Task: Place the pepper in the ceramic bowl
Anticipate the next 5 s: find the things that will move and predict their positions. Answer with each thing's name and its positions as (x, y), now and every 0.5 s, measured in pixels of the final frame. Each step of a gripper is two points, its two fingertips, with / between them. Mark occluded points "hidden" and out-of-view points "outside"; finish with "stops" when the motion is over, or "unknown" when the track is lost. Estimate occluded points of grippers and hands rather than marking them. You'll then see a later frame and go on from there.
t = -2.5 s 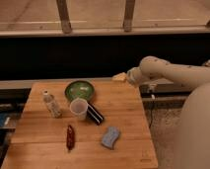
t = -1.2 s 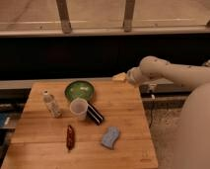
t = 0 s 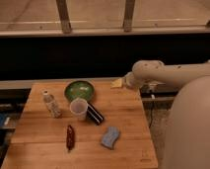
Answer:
robot's right gripper: (112, 87)/(132, 89) (111, 98)/(132, 98) (104, 107)/(125, 106) (104, 108)/(126, 106) (95, 117)/(117, 111) (74, 131)/(95, 120) (67, 132)/(88, 119) (66, 134)/(87, 121) (66, 135)/(86, 123) (64, 137)/(83, 125) (60, 140)/(79, 128)

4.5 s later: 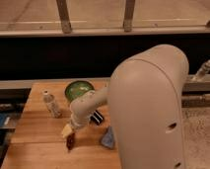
dark red pepper: (71, 138) (71, 138) (71, 138) (69, 139) (68, 140) (72, 136) (78, 129) (87, 115) (82, 100) (75, 89) (76, 88)
robot's right gripper: (64, 137)/(83, 125) (60, 140)/(79, 128) (55, 144)/(74, 131) (57, 144)/(71, 134) (65, 140)/(67, 138) (68, 137)/(69, 136) (74, 128)/(75, 127) (86, 112)/(88, 111) (80, 97)/(81, 96) (74, 88)/(75, 87) (74, 88)/(75, 87)

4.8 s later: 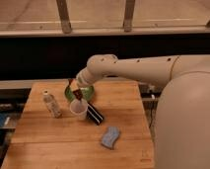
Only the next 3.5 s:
dark red pepper: (75, 89) (78, 86) (81, 78) (80, 80) (79, 82) stops
robot's right gripper: (74, 88)/(75, 87) (76, 85)/(77, 84) (80, 77)/(81, 77) (78, 76)/(79, 76) (75, 79)/(75, 78) (77, 82)/(79, 81) (73, 84)/(83, 80) (72, 85)/(84, 79)

